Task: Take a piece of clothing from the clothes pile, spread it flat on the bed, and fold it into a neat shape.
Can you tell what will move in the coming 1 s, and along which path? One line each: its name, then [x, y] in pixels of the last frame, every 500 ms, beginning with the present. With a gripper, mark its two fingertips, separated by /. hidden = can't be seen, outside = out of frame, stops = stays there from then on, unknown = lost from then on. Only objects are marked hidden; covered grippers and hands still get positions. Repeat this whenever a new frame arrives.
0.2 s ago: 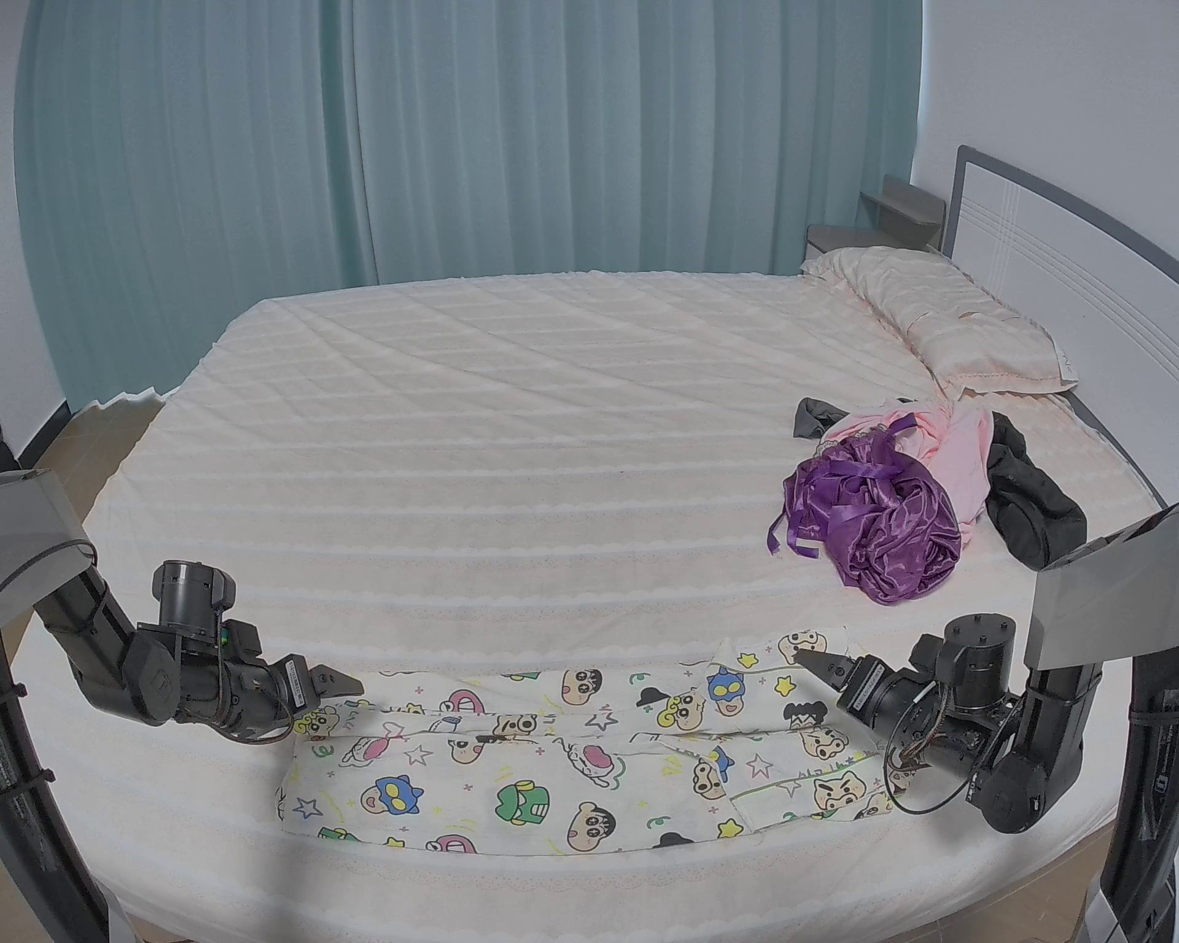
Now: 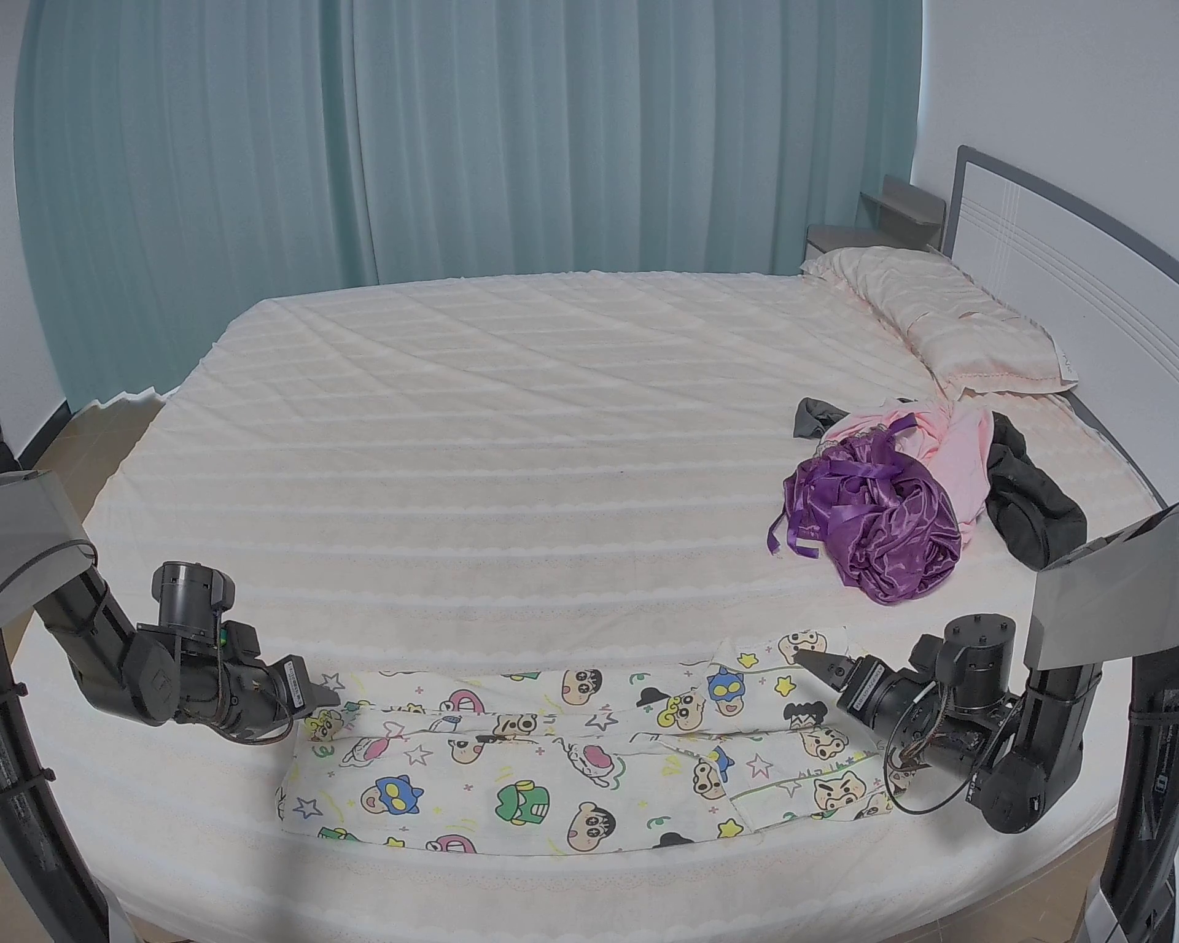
robot's left gripper: [317, 711]/[339, 700] [319, 705]/[323, 704] [302, 663]/[305, 661]
robot's right gripper: [801, 654]/[850, 691] [802, 638]/[852, 672] [761, 641]/[824, 662]

